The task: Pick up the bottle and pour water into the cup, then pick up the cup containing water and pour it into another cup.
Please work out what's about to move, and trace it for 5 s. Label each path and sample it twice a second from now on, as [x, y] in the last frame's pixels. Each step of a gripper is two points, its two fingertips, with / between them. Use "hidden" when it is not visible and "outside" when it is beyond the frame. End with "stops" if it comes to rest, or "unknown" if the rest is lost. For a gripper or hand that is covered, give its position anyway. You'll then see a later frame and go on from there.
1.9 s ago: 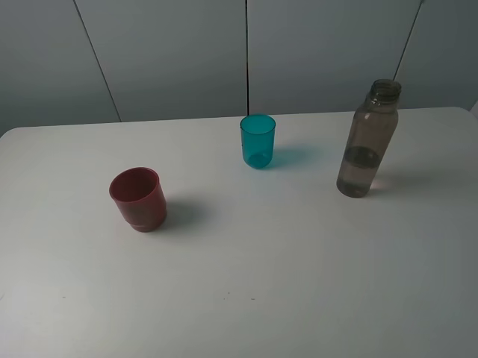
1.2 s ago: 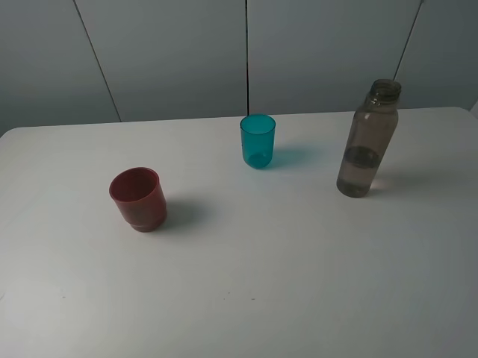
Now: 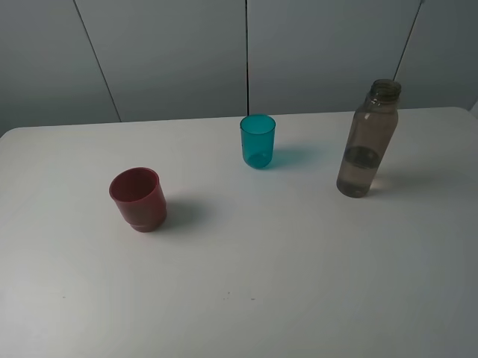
black robot gripper: outside outside outside outside [353, 172]/[403, 154] [343, 175]/[397, 156] [335, 176]/[391, 158] [337, 168]/[392, 155] [336, 160]/[390, 151] [333, 153]/[387, 146] [331, 148]/[383, 142]

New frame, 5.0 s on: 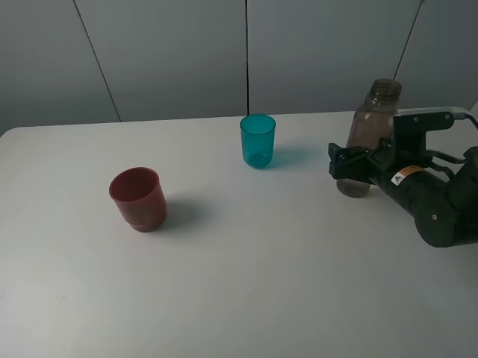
smoky transparent bottle: [369, 139] [369, 138] [366, 132] [362, 113] [343, 81] [307, 76] [292, 79] [289, 82] [292, 83] [299, 81] [309, 79]
black robot gripper: [331, 148]/[383, 142] [334, 146]/[382, 141] [337, 138]/[376, 135] [332, 121]/[372, 119] [315, 94]/[356, 89] [287, 91]/[323, 77] [278, 97]/[308, 74] [281, 101]/[304, 70] [287, 104]/[303, 67] [296, 104]/[305, 63] [306, 103]/[315, 61]

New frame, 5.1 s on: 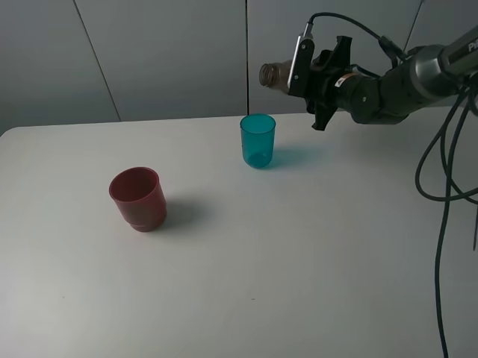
smoky transparent bottle: [311, 78] [313, 81] [310, 92] [309, 91] [309, 88] [310, 86] [311, 83] [311, 82] [311, 81] stops
black robot gripper: [308, 102]/[317, 60] [312, 105]/[317, 63] [312, 116]/[313, 74] [312, 116]/[310, 73] [314, 114]/[307, 70] [316, 112]/[305, 67] [317, 110]/[304, 65] [317, 108]/[303, 63] [318, 108]/[303, 63] [318, 107]/[302, 63] [317, 105]/[298, 63]

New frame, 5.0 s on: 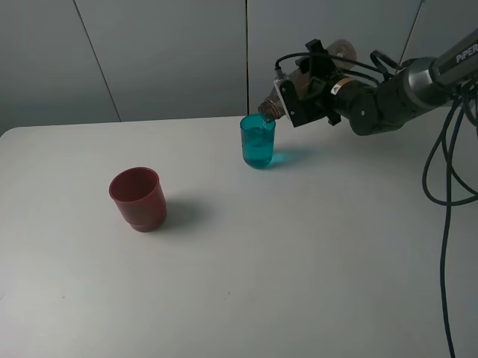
smoky transparent bottle: [308, 80] [305, 78] [305, 76] [312, 68] [330, 74] [343, 90] [352, 101] [353, 107] [355, 109] stops
black robot gripper: [317, 105]/[298, 63] [316, 103]/[294, 61] [313, 100]/[299, 59] [304, 91]/[322, 56] [311, 92]/[346, 74] [320, 102]/[357, 93] [326, 109]/[365, 105] [325, 116]/[366, 110] [322, 118]/[371, 110] [325, 129]/[375, 115] [331, 158]/[380, 139]

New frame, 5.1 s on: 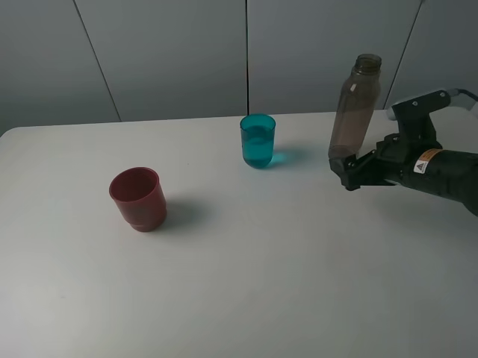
black robot gripper: [332, 163]/[381, 144] [288, 166]/[335, 142] [256, 161]/[301, 139] [250, 164]/[292, 143] [242, 161]/[284, 141] [234, 155]/[278, 138] [230, 151]/[274, 137] [229, 151]/[275, 139] [230, 148]/[275, 138] [231, 144]/[274, 137] [234, 143]/[271, 136]

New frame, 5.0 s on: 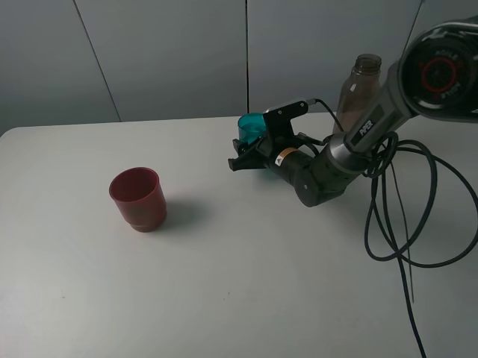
teal transparent cup: [255, 139] [246, 120] [221, 106] [183, 101] [162, 102] [155, 108] [152, 113] [144, 120] stops
black robot gripper: [234, 142]/[270, 136] [224, 127]/[262, 119] [198, 116]/[238, 106] [161, 115]/[200, 101] [141, 120]/[179, 101] [135, 126]/[172, 107] [132, 131]/[169, 111] [131, 143]/[159, 111] [141, 148]/[152, 103] [147, 147]/[150, 95] [155, 145]/[145, 96]

